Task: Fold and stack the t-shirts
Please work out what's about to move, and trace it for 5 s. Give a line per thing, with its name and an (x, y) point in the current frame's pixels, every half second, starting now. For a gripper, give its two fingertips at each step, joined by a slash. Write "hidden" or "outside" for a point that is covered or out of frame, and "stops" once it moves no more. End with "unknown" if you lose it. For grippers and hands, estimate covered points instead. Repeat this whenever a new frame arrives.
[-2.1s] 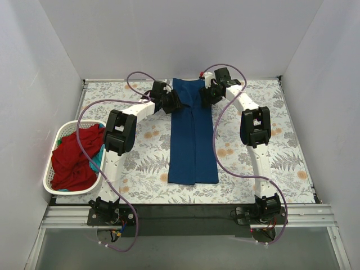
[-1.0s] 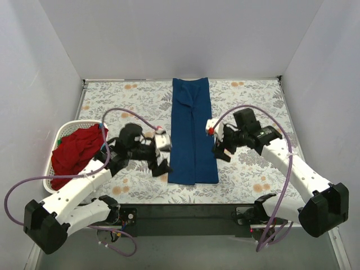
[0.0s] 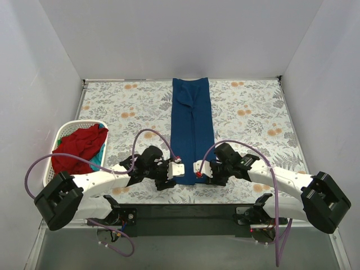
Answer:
blue t-shirt with cartoon print: (193, 132) (193, 132) (192, 133) (190, 137) (190, 132) (190, 126) (190, 122) stops
robot's left gripper: (174, 174)/(174, 187) (174, 178)/(174, 187) (175, 180)/(175, 182) (175, 185)/(175, 187) (175, 166)/(175, 167) (176, 145)/(176, 146) (175, 128)/(176, 129) (172, 122)/(173, 125) (169, 116)/(173, 121) (180, 140)/(186, 137) (175, 152)/(182, 146)
robot's right gripper: (211, 183)/(211, 174) (211, 185)/(210, 178) (209, 178)/(209, 178) (210, 182)/(210, 182) (208, 163)/(208, 163) (206, 139)/(206, 139) (205, 122)/(205, 122) (203, 118)/(203, 118) (205, 114)/(206, 109) (196, 136)/(199, 134) (203, 152)/(206, 152)

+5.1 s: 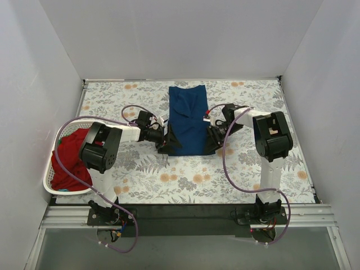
blue t-shirt with cartoon print: (190, 120) (190, 120) (190, 120) (190, 120) (190, 120) (190, 120) (190, 120) (189, 120) (189, 119) (187, 140) (186, 150)
robot's left gripper: (175, 152)/(182, 147) (182, 120)/(187, 118) (174, 122)/(179, 118) (167, 119)/(174, 124) (170, 149)/(174, 158) (171, 147)/(174, 155) (173, 150)/(174, 156) (173, 153)/(173, 154) (174, 142)/(174, 144) (173, 165)/(173, 166) (164, 143)/(164, 144)
robot's right gripper: (204, 153)/(207, 153) (198, 119)/(201, 117) (200, 122)/(203, 121) (207, 128)/(212, 118) (207, 158)/(208, 147) (209, 157)/(209, 151) (208, 152)/(208, 152) (209, 151)/(209, 151) (211, 138)/(211, 138) (216, 160)/(216, 160) (202, 136)/(202, 136)

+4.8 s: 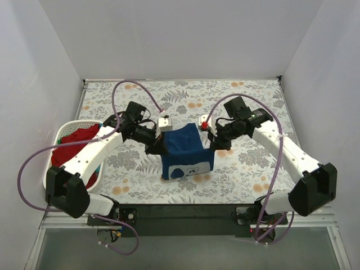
blue t-shirt with cartoon print: (187, 153) (185, 147) (184, 150) (183, 158) (183, 161) (183, 161) (183, 160) (182, 158) stops
robot's left gripper: (168, 153)/(168, 154) (165, 139)/(165, 140) (165, 146)/(166, 147) (167, 141)/(169, 147) (182, 144)/(184, 152) (184, 151)/(185, 155) (185, 154)/(185, 155) (185, 140)/(185, 141) (184, 134)/(184, 136) (184, 138)/(184, 140) (185, 139)/(185, 140)
robot's right gripper: (210, 149)/(210, 149) (198, 129)/(198, 129) (201, 144)/(201, 144) (198, 141)/(199, 138) (188, 136)/(189, 136) (184, 139)/(184, 139) (183, 147)/(183, 147) (182, 147)/(182, 147) (182, 147)/(182, 147) (183, 135)/(183, 135) (183, 142)/(183, 141)

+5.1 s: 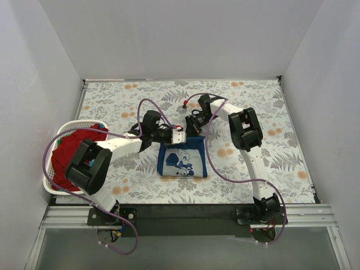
blue t-shirt with cartoon print: (182, 156) (182, 154) (182, 154) (182, 154) (182, 154) (182, 154) (182, 154) (182, 151) (182, 147) stops
robot's left gripper: (185, 138)/(185, 140) (186, 131)/(186, 132) (183, 129)/(183, 134) (171, 111)/(175, 119) (160, 132)/(167, 132) (160, 135)/(167, 133) (165, 132)/(166, 132) (159, 132)/(160, 131) (159, 129)/(160, 128) (154, 134)/(161, 133) (157, 162)/(164, 159)
robot's right gripper: (183, 142)/(183, 142) (183, 143)/(183, 143) (184, 140)/(185, 140) (193, 121)/(198, 115) (202, 128)/(206, 124) (202, 134)/(205, 132) (202, 135)/(203, 135) (203, 133)/(203, 133) (202, 128)/(202, 128) (209, 133)/(213, 131) (208, 160)/(211, 160)

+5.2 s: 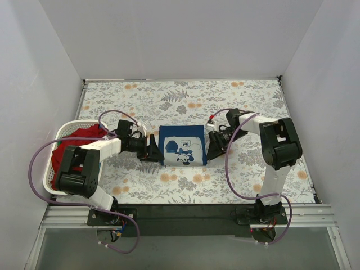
robot's left gripper: (158, 160)/(165, 158) (163, 160)/(167, 159) (163, 157)/(164, 156) (158, 161)/(166, 158) (176, 156)/(179, 154) (172, 163)/(176, 160) (179, 147)/(183, 144) (179, 137)/(183, 134) (172, 132)/(175, 128) (165, 116)/(176, 111) (178, 144)/(197, 145)
robot's right gripper: (206, 159)/(209, 159) (205, 161)/(206, 161) (206, 160)/(206, 160) (205, 160)/(210, 160) (192, 152)/(194, 151) (196, 161)/(198, 162) (185, 144)/(187, 144) (192, 135)/(194, 136) (191, 134)/(192, 134) (195, 119)/(201, 118) (227, 126)/(237, 126)

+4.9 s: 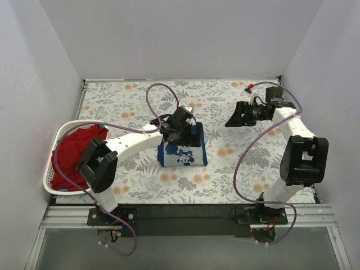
blue t-shirt with cartoon print: (182, 146) (181, 143) (146, 117) (128, 105) (110, 99) (103, 98) (103, 98) (105, 100) (111, 105) stops
robot's left gripper: (181, 143)/(200, 144) (170, 144)/(189, 145) (134, 117)/(151, 116) (116, 106)/(133, 105) (96, 100)/(113, 99) (91, 95)/(108, 96) (100, 97)/(116, 94) (100, 104)/(116, 98) (110, 110)/(125, 112) (112, 101)/(126, 104) (113, 123)/(125, 120)
robot's right gripper: (225, 125)/(234, 124) (232, 127)/(243, 126) (239, 126)/(250, 126) stops

